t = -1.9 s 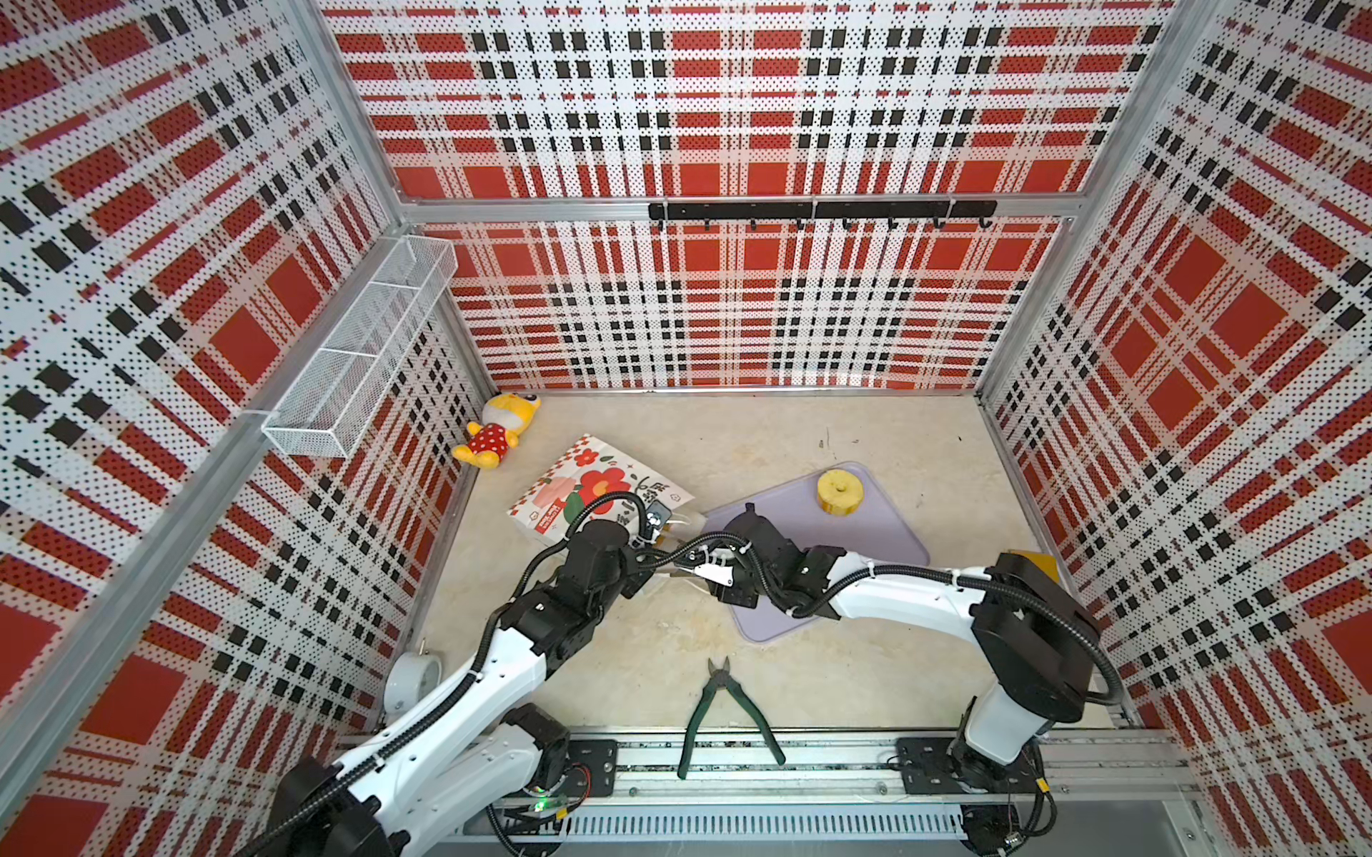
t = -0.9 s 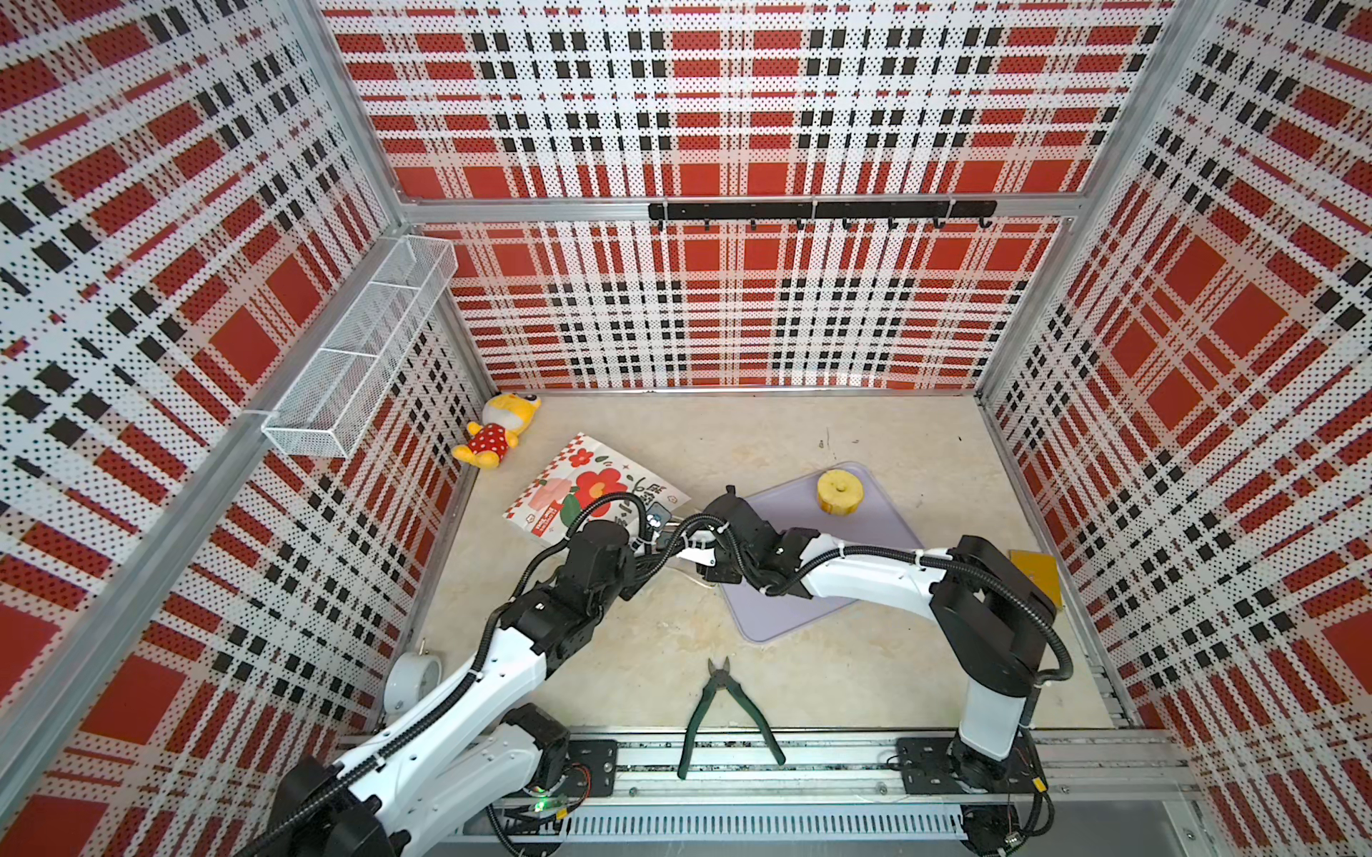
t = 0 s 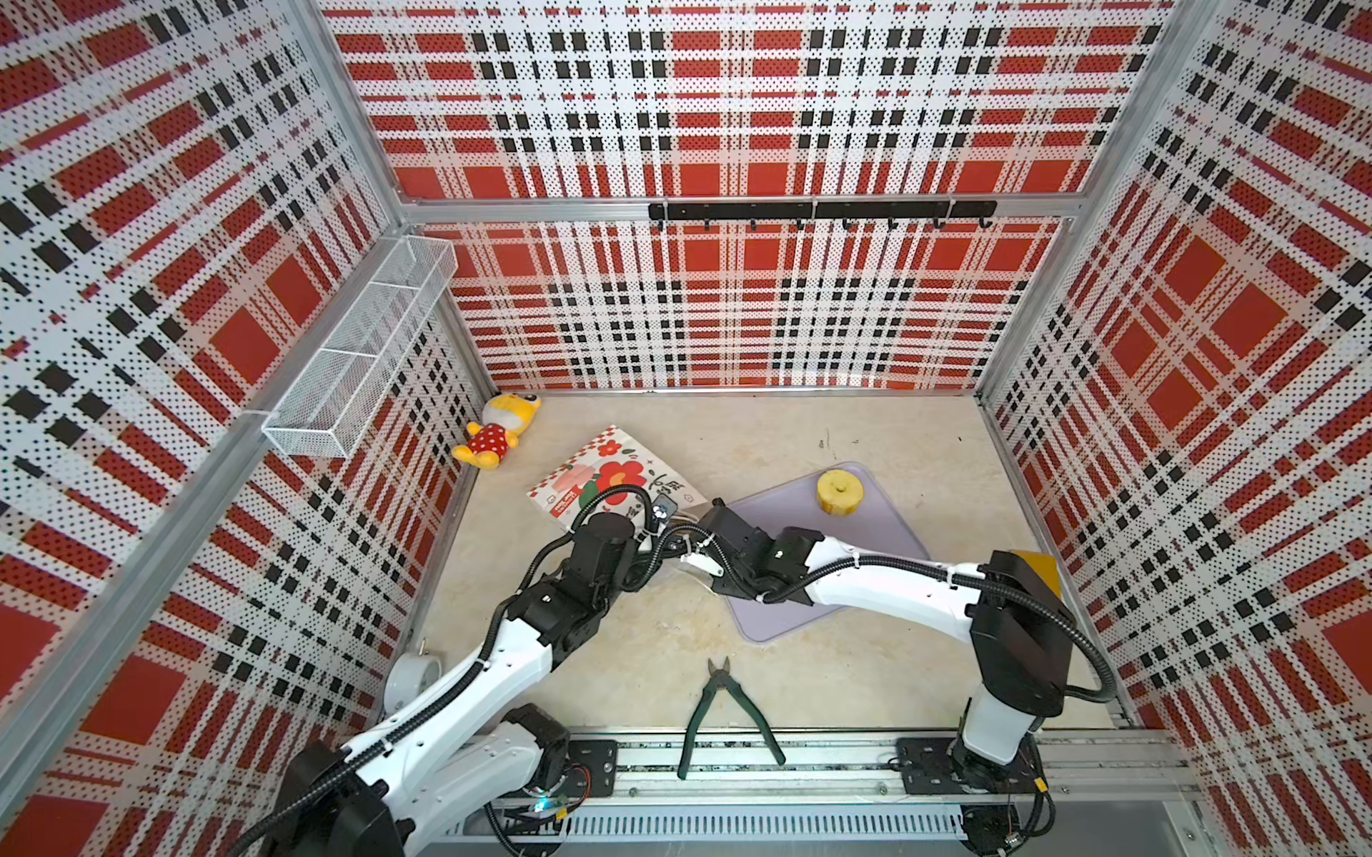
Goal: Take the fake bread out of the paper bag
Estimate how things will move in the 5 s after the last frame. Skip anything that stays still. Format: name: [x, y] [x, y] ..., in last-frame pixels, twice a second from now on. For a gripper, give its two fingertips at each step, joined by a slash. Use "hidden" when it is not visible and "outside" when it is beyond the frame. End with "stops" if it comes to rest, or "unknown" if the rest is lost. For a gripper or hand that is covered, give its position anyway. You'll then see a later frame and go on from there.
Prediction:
long baguette loaf: hidden hidden hidden hidden [712, 538] [765, 530] [807, 538] [812, 540] [816, 535] stops
robot's right gripper: [721, 560]/[724, 547] [718, 561]/[722, 548] [731, 588]/[738, 577] [749, 598]/[757, 588] [786, 606]/[795, 596] [830, 613]/[841, 605] [854, 614]/[867, 609] [845, 601]/[866, 594] [843, 594]/[869, 587] [859, 577]/[882, 574] [862, 558]/[873, 556]

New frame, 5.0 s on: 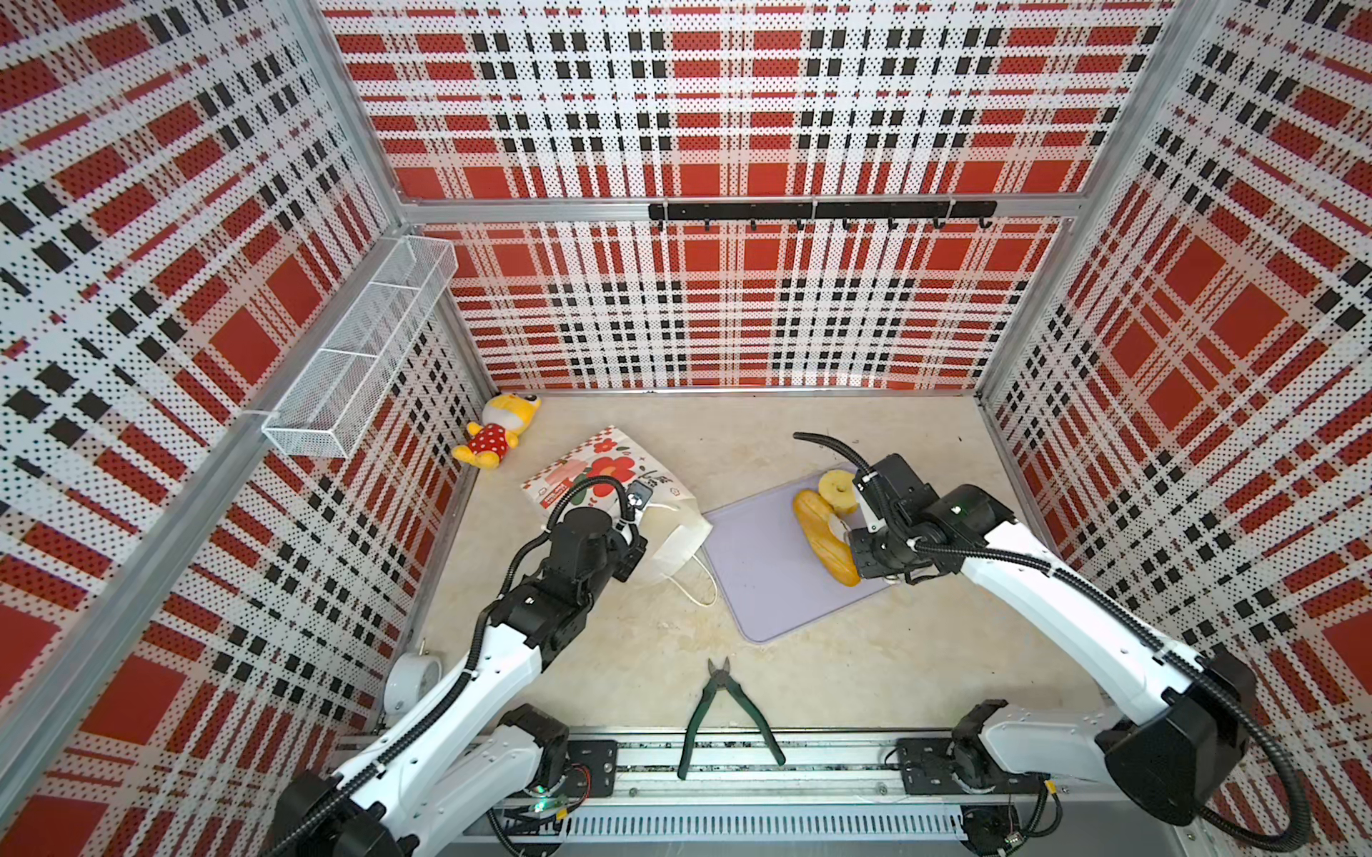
round brown bun: hidden hidden hidden hidden hidden hidden hidden [645, 518] [800, 480] [851, 516] [859, 517]
robot's right gripper: [862, 558]/[873, 556] [849, 549]/[860, 547] [764, 577]/[779, 578] [691, 561]/[710, 563] [672, 536]/[692, 541] [660, 524]/[675, 528] [676, 542]/[684, 543] [700, 578]/[708, 578] [840, 555]/[848, 558] [890, 579]/[897, 584] [901, 576]/[907, 581]

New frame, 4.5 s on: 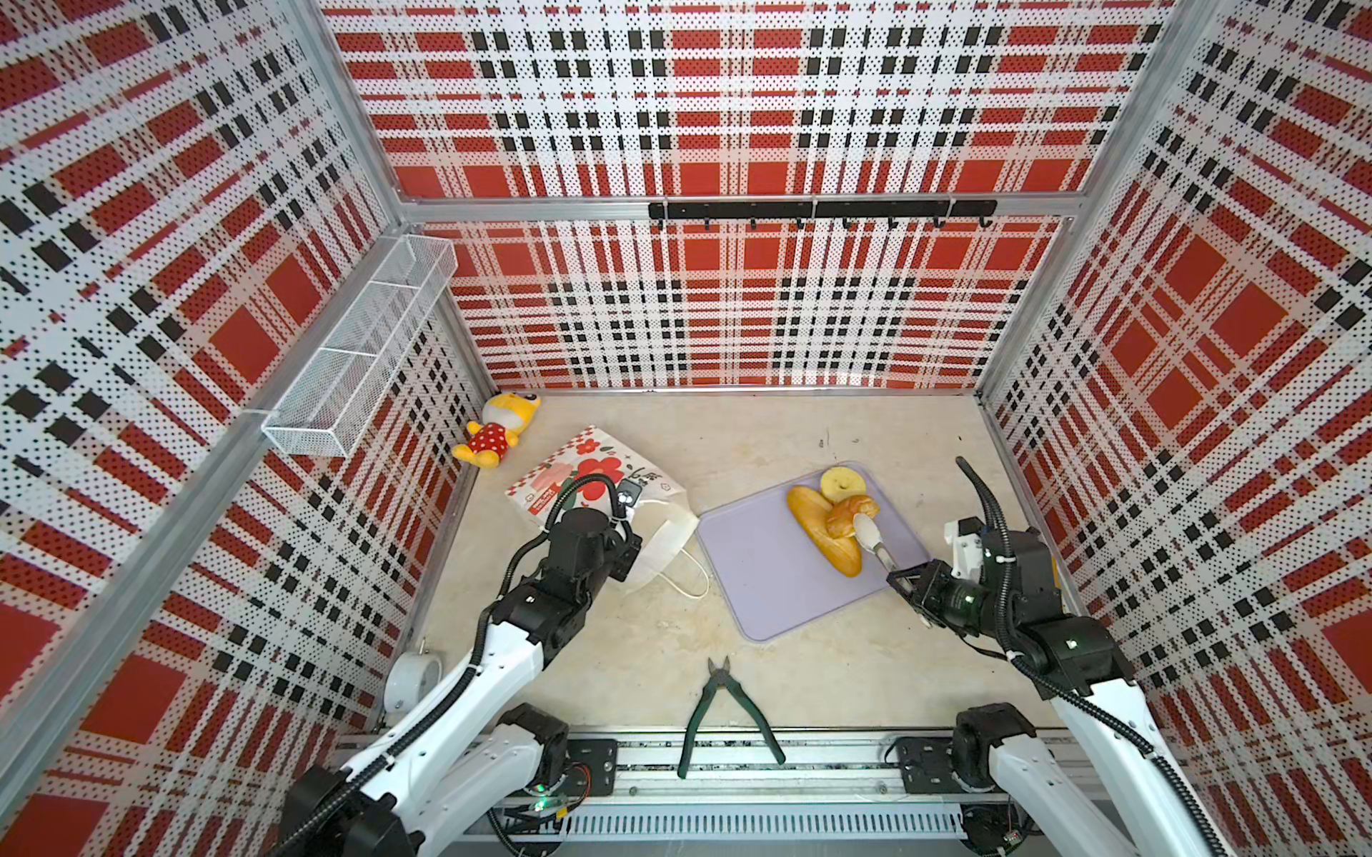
round brown bun: [851, 516] [859, 517] [867, 518] [870, 522] [870, 527] [870, 532] [879, 528] stops
robot's right gripper: [890, 579]/[897, 584] [901, 576]/[907, 581] [900, 574]/[906, 580] [905, 599]/[919, 614] [921, 593]/[936, 608] [910, 579]/[916, 586] [910, 579]/[917, 585] [905, 536]/[916, 541] [866, 505]/[884, 506] [842, 507]/[861, 506] [824, 494]/[845, 492]

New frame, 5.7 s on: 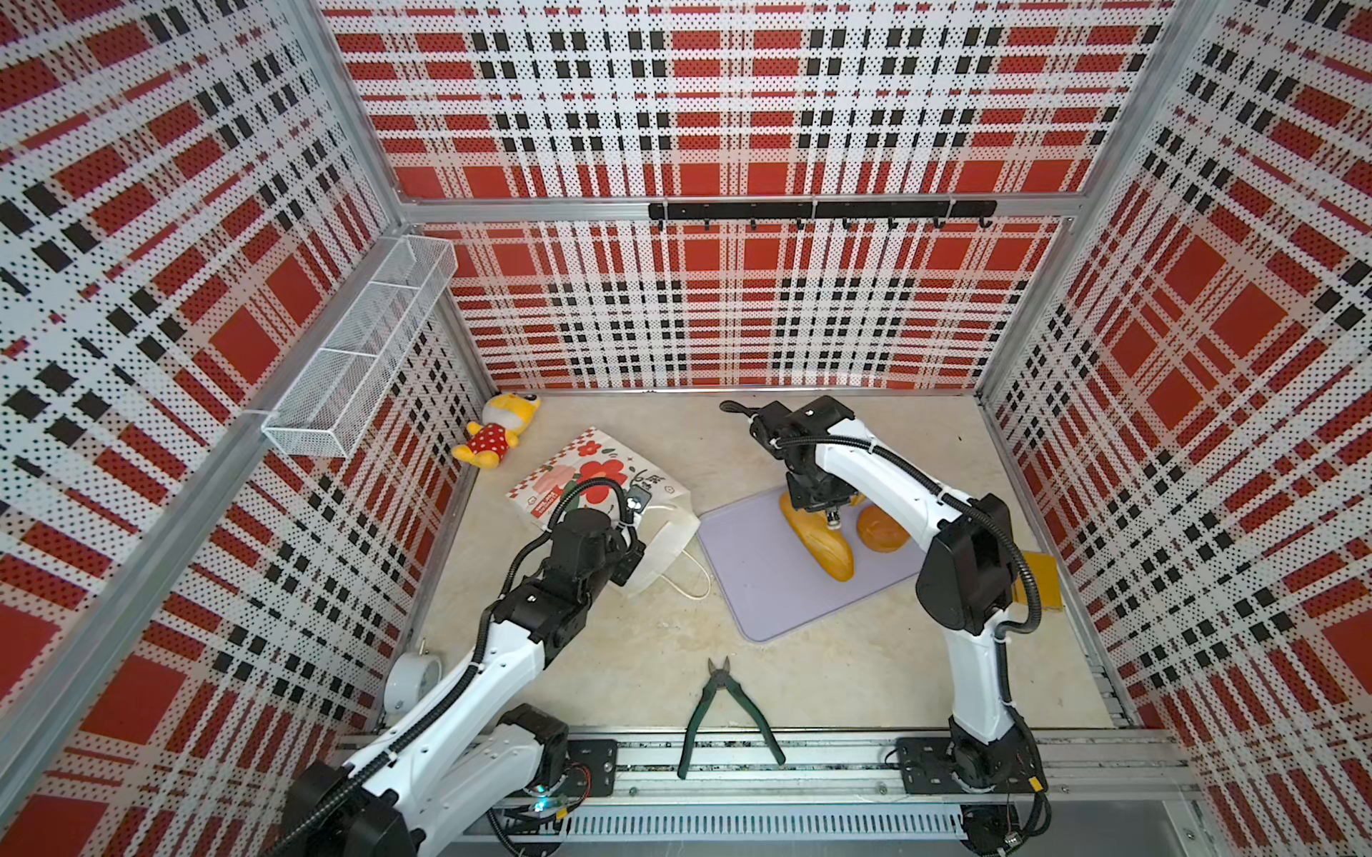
yellow ring cake: hidden hidden [838, 467] [830, 469] [830, 467] [832, 473] [839, 482] [845, 491] stops
robot's right gripper: [829, 503]/[841, 500] [830, 489]/[842, 487] [875, 520]/[885, 525] [878, 485]/[888, 489] [854, 472]/[863, 477] [855, 512]/[864, 516] [876, 549]/[886, 553] [881, 557]/[891, 561] [874, 565]/[885, 569] [876, 559]/[886, 563] [856, 544]/[866, 547]

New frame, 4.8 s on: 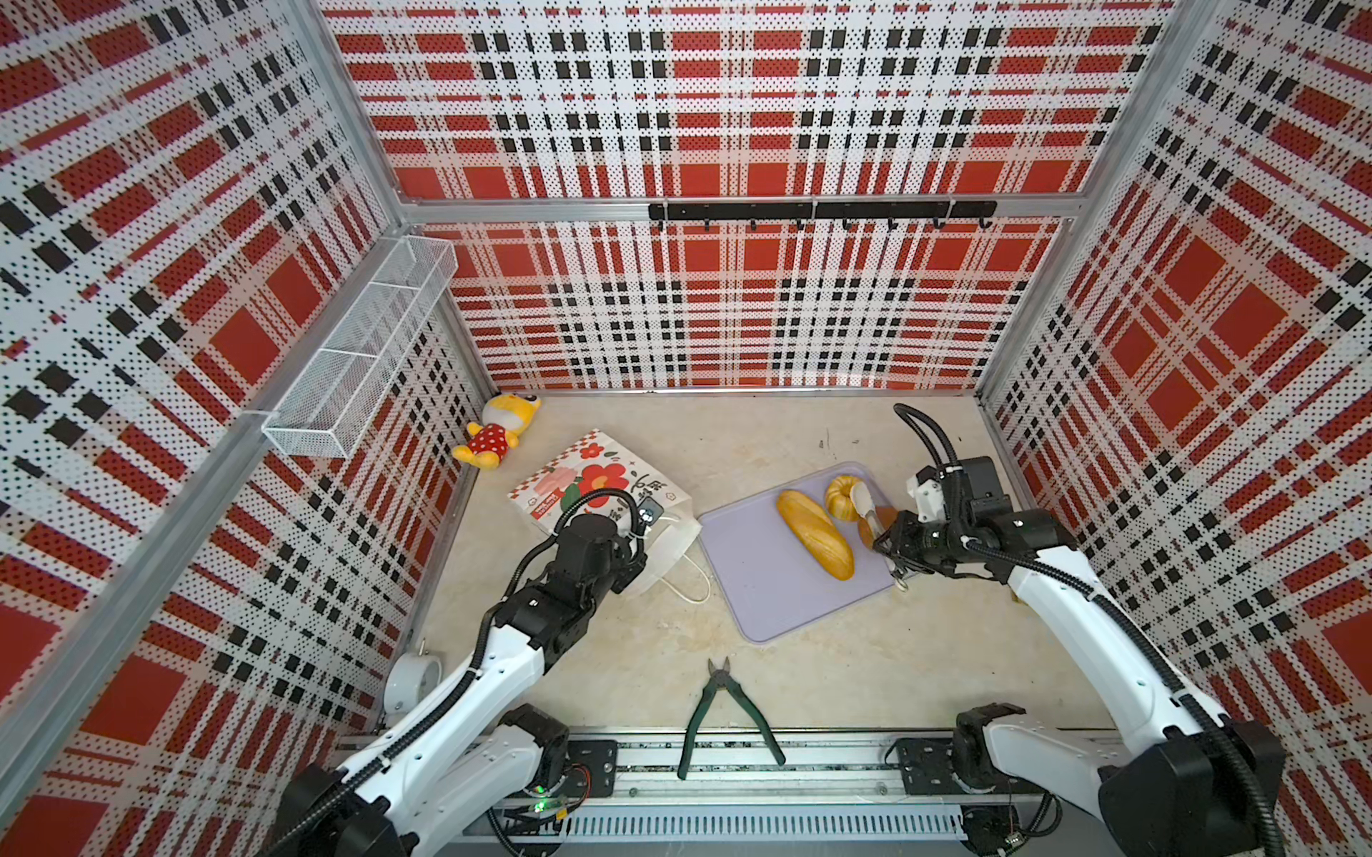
robot's right gripper: [875, 546]/[885, 550] [768, 594]/[777, 595] [681, 581]/[693, 584] [659, 564]/[671, 572] [656, 559]/[667, 567] [642, 551]/[653, 560] [656, 566]/[663, 569] [684, 575]/[691, 576] [675, 597]/[688, 595] [660, 586]/[676, 582] [657, 587]/[674, 583]

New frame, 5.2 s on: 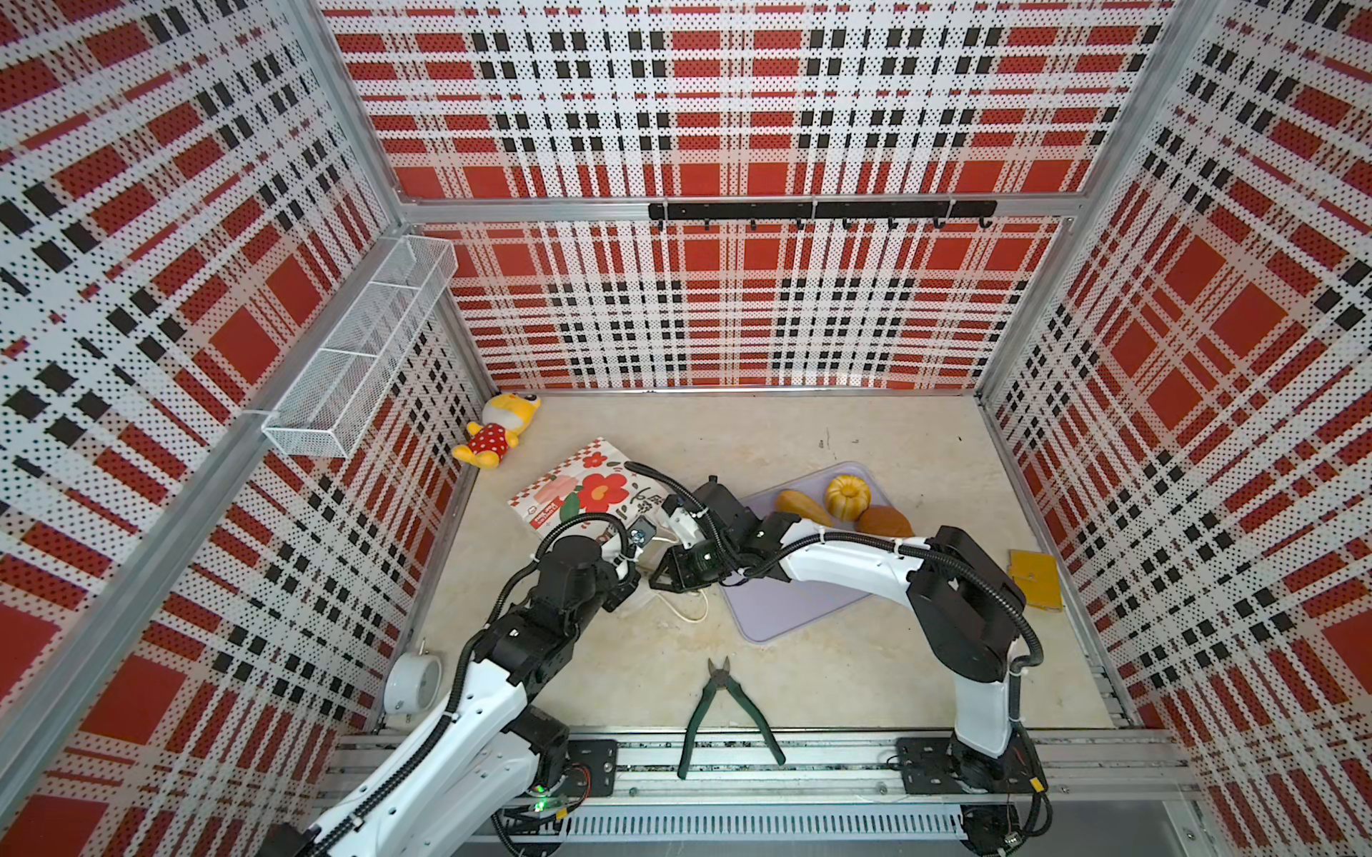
yellow croissant: hidden hidden [645, 555] [675, 546] [752, 546] [747, 552] [757, 546] [753, 545] [739, 544] [725, 543] [725, 542]
robot's left gripper: [625, 542]/[625, 542] [627, 541]/[627, 541] [623, 531]/[623, 531] [609, 506]/[609, 506] [603, 503]/[604, 503] [604, 511]/[604, 511] [608, 514]/[608, 515] [615, 525]/[615, 525] [619, 535]/[619, 535] stops
robot's right gripper: [652, 584]/[660, 583] [680, 585]/[687, 583] [716, 604]/[724, 603] [761, 611]/[768, 609] [817, 613]/[825, 615] [805, 615]/[822, 619] [822, 599]/[842, 601] [829, 586]/[839, 586] [796, 560]/[805, 558] [794, 573]/[804, 572] [731, 588]/[740, 588]

